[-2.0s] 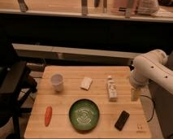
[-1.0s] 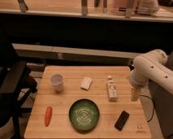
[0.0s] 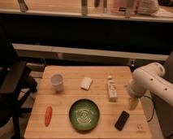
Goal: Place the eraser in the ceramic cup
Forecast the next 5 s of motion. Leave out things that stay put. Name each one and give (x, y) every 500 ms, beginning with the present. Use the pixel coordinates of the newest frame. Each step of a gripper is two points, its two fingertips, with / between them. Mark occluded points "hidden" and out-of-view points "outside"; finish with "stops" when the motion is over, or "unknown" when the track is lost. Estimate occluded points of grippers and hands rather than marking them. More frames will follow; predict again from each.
robot's right gripper: (131, 109)/(126, 89) (130, 114)/(124, 94) (129, 117)/(123, 98) (129, 120)/(122, 100) (129, 122)/(122, 102) (129, 123)/(121, 104) (129, 124)/(121, 105) (130, 125)/(122, 106) stops

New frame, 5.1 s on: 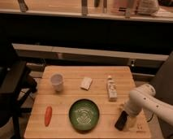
black rectangular eraser: (122, 120) (122, 120) (122, 120) (122, 121) (121, 122) (120, 119) (118, 116) (114, 112) (111, 109) (107, 104) (104, 100)
robot's right gripper: (130, 126)/(122, 107) (130, 127)/(122, 108) (130, 127)/(122, 108) (129, 124)/(123, 112) (127, 119)/(125, 116) (126, 116)/(125, 114) (125, 111)/(124, 109) (120, 108)/(119, 106) (117, 103)/(116, 101) (113, 99)/(112, 97) (111, 95)/(110, 93)

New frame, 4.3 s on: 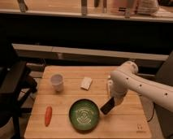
black rectangular eraser: (108, 105) (105, 102) (102, 98) (99, 94) (95, 91) (90, 88) (86, 87) (83, 85) (78, 83) (73, 81) (70, 80)
robot's right gripper: (115, 101)/(113, 99) (112, 96)/(111, 94) (109, 93)/(108, 91) (105, 90)/(103, 88) (101, 86)/(100, 84) (95, 83)/(94, 81) (92, 82)/(91, 80) (89, 79)/(88, 78) (84, 77)/(83, 76) (79, 75)/(78, 74) (75, 74)/(74, 73)

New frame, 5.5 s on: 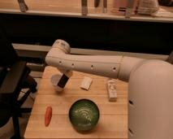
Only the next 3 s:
black rectangular eraser: (64, 80) (62, 80) (60, 79) (60, 78) (59, 78) (66, 83) (79, 92)
robot's right gripper: (69, 74)/(68, 73) (67, 73)/(66, 72) (65, 72)/(64, 71) (66, 73)/(62, 69) (69, 77)/(57, 66) (70, 77)/(57, 65) (66, 73)/(59, 67)

